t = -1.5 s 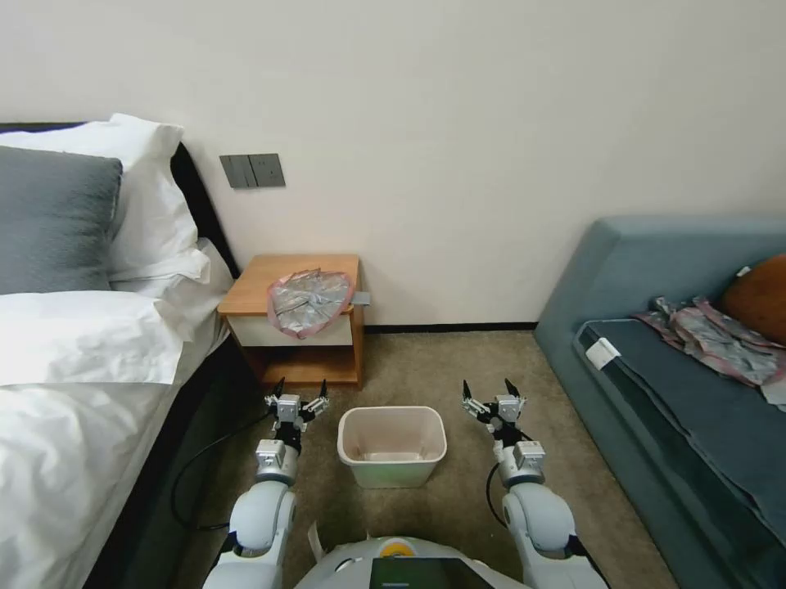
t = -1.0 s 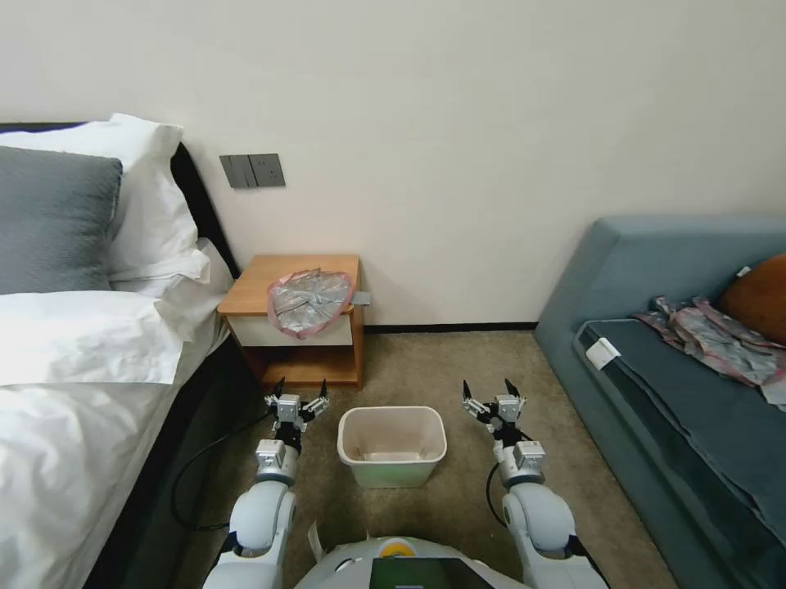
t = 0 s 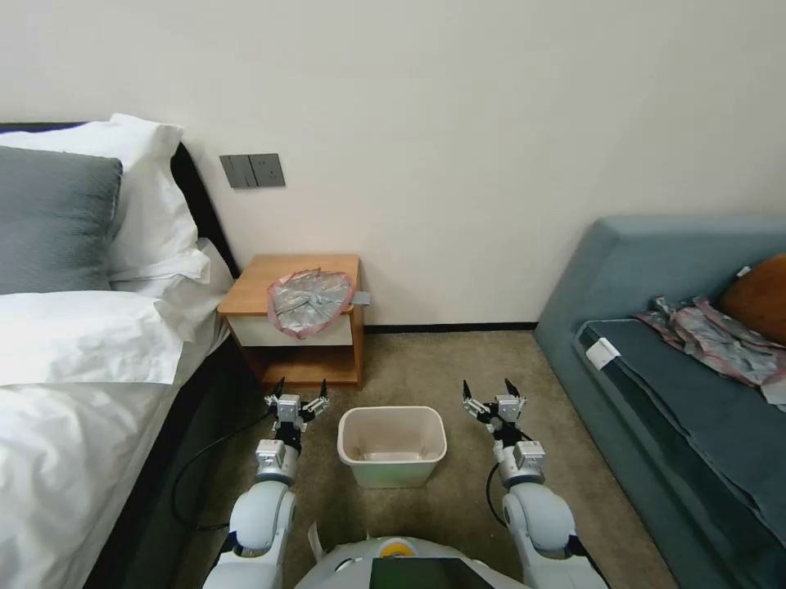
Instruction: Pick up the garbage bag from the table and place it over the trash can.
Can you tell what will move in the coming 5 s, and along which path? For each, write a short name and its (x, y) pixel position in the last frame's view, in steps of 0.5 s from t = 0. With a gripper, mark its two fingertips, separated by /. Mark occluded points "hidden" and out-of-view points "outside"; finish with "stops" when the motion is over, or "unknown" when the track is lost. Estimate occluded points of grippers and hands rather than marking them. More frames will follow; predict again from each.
gray garbage bag with pink rim: (311, 302) (311, 302) (311, 302) (311, 302) (311, 302) (311, 302) (311, 302) (311, 302) (317, 299) (309, 309) (310, 345)
robot's left gripper: (285, 378)/(325, 380) (263, 367)/(309, 364) (239, 364)/(293, 360) (238, 363)/(291, 359) (240, 368)/(293, 365) (235, 377)/(289, 373) (229, 388)/(283, 381) (226, 393)/(281, 385) (227, 395)/(282, 388) (226, 393)/(282, 386) (229, 385)/(284, 380)
robot's right gripper: (504, 380)/(464, 381) (523, 367)/(476, 366) (542, 358)/(490, 355) (494, 358)/(466, 342) (444, 340)/(432, 319) (394, 319)/(386, 295) (374, 313)/(367, 288) (364, 307)/(359, 288) (363, 299)/(362, 295) (361, 296)/(361, 296) (362, 319)/(362, 319)

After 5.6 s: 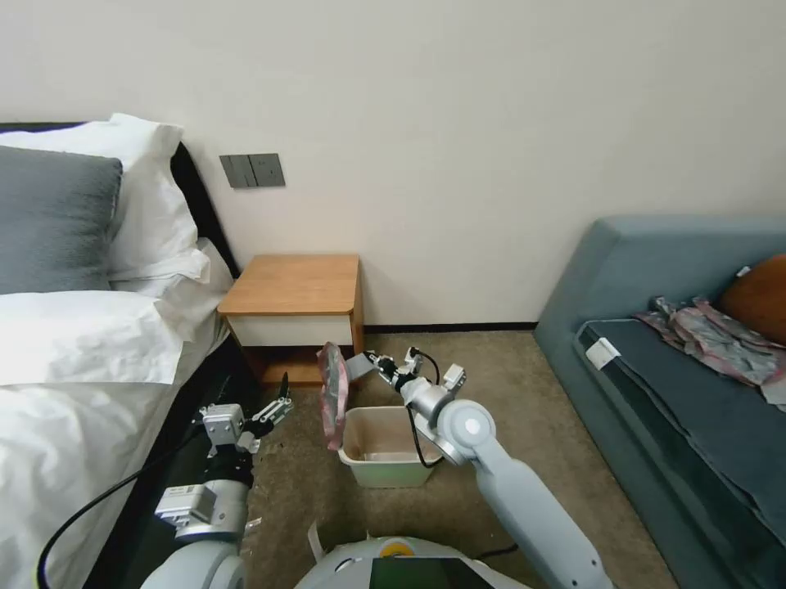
gray garbage bag with pink rim: (335, 394) (338, 423) (339, 443) (341, 445) (346, 443) (346, 443) (346, 443) (345, 443) (345, 444) (347, 444) (352, 442)
robot's left gripper: (231, 378)/(286, 373) (233, 373)/(288, 367) (237, 364)/(292, 360) (238, 362)/(293, 357) (245, 369)/(299, 364) (296, 398)/(342, 399) (311, 415)/(344, 415) (296, 418)/(323, 415) (299, 425)/(322, 422) (303, 427)/(324, 425) (315, 424)/(335, 423)
robot's right gripper: (365, 354)/(365, 354) (385, 379)/(385, 379) (396, 406)/(392, 404) (415, 412)/(396, 403) (432, 400)/(404, 387) (454, 378)/(427, 365) (454, 381)/(427, 367) stops

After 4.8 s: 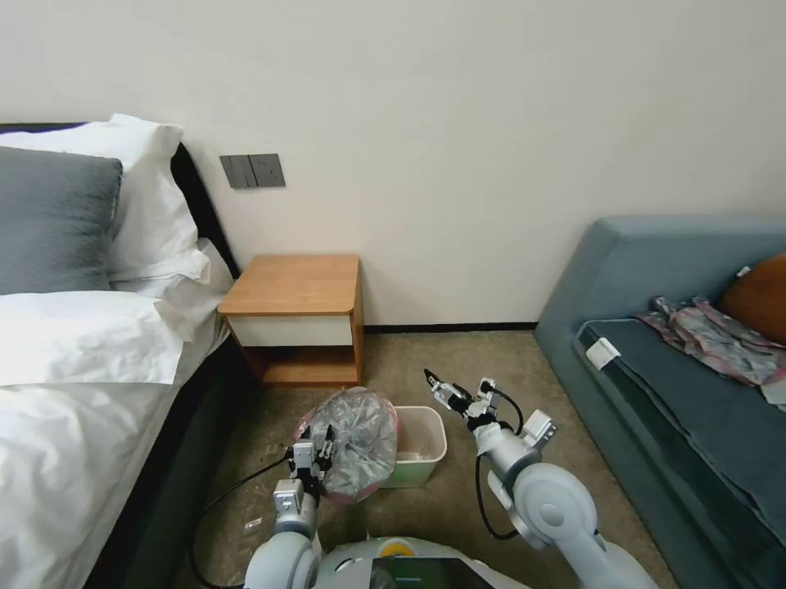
gray garbage bag with pink rim: (349, 443) (356, 439) (362, 439) (365, 438) (367, 438) (368, 437) (367, 438) (367, 439) (359, 429) (346, 408) (340, 397)
pale green trash can: (392, 445) (392, 445) (395, 445) (397, 445) (397, 445) (397, 445) (397, 445) (397, 445) (387, 428) (377, 405) (372, 393)
robot's left gripper: (311, 427)/(332, 426) (323, 422)/(342, 422) (329, 419)/(348, 420) (339, 421)/(358, 422) (339, 424)/(357, 425) (341, 421)/(358, 421) (341, 428)/(356, 426) (343, 430)/(355, 428) (338, 416)/(341, 415) (318, 384)/(321, 384) (319, 377)/(323, 377)
robot's right gripper: (453, 384)/(426, 370) (454, 386)/(427, 371) (451, 389)/(423, 375) (447, 391)/(419, 378) (446, 393)/(419, 380) (444, 398)/(416, 385) (440, 401)/(412, 389) (438, 401)/(410, 389) (437, 388)/(408, 379) (422, 370)/(387, 386) (399, 371)/(365, 392)

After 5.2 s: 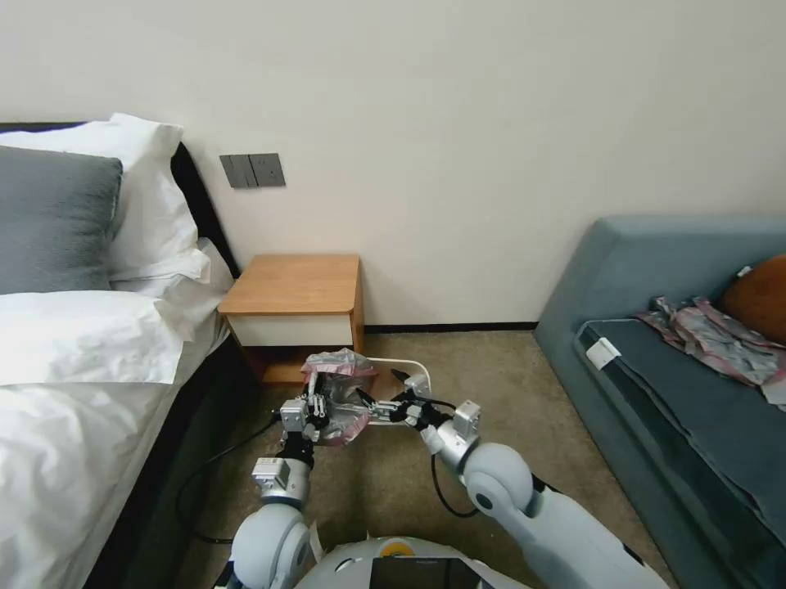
gray garbage bag with pink rim: (339, 395) (337, 392) (336, 392) (337, 397) (341, 401) (347, 393) (355, 383) stops
robot's right gripper: (390, 372)/(356, 390) (374, 368)/(341, 380) (364, 367)/(346, 373) (358, 369)/(358, 369) (359, 367)/(359, 367) (361, 321)/(361, 321) (387, 330)/(387, 330) (400, 335)/(394, 337) (410, 333)/(388, 351) (410, 314)/(388, 353) (400, 311)/(393, 347)

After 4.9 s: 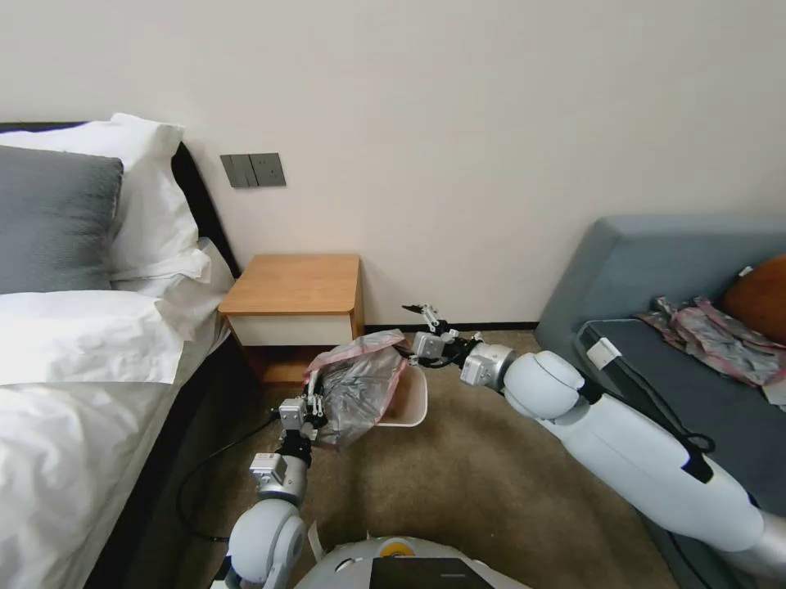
gray garbage bag with pink rim: (354, 384) (355, 384) (359, 385) (360, 380) (359, 384) (360, 382) (361, 380) (359, 378) (354, 367) stops
pale green trash can: (368, 393) (370, 394) (373, 397) (375, 399) (373, 392) (371, 389) (368, 387) (366, 385) (359, 373) stops
robot's left gripper: (317, 376)/(320, 375) (319, 378)/(322, 378) (322, 379)/(325, 379) (326, 378)/(329, 378) (321, 372)/(324, 372) (319, 371)/(322, 371) (317, 372)/(320, 372) (314, 370)/(317, 370) (306, 361)/(309, 361) stops
robot's right gripper: (405, 308)/(393, 348) (387, 326)/(386, 340) (382, 329)/(382, 330) (377, 324)/(377, 325) (395, 338)/(395, 338) (405, 333)/(404, 341) (420, 309)/(409, 335) (436, 324)/(409, 344) (397, 383)/(365, 376) (388, 395)/(358, 382) (367, 391)/(351, 385)

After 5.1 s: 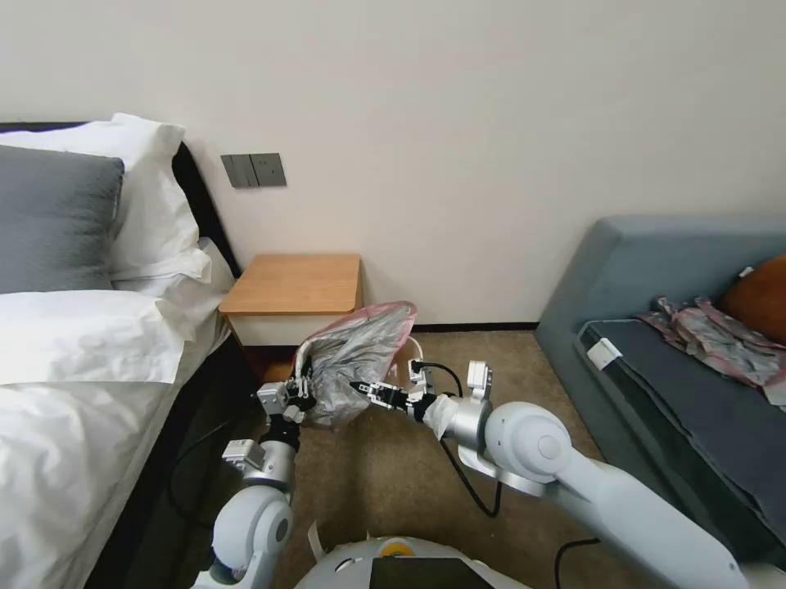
pale green trash can: (360, 369) (358, 369) (354, 367) (347, 365) (345, 361) (342, 361) (339, 362) (342, 361) (345, 362) stops
robot's left gripper: (306, 358)/(309, 357) (306, 358)/(309, 358) (302, 361)/(305, 360) (291, 359)/(294, 358) (290, 358)/(293, 357) (288, 356)/(291, 355) (284, 357)/(286, 356) (286, 354)/(288, 353) (289, 355)/(291, 354) stops
robot's right gripper: (366, 390)/(352, 385) (363, 388)/(363, 388) (375, 388)/(375, 388) (382, 400)/(382, 400) (395, 387)/(395, 387) (406, 399)/(396, 399) (432, 380)/(402, 383) (431, 335)/(395, 347) (419, 340)/(388, 353) (410, 343)/(386, 354) (403, 345)/(380, 356)

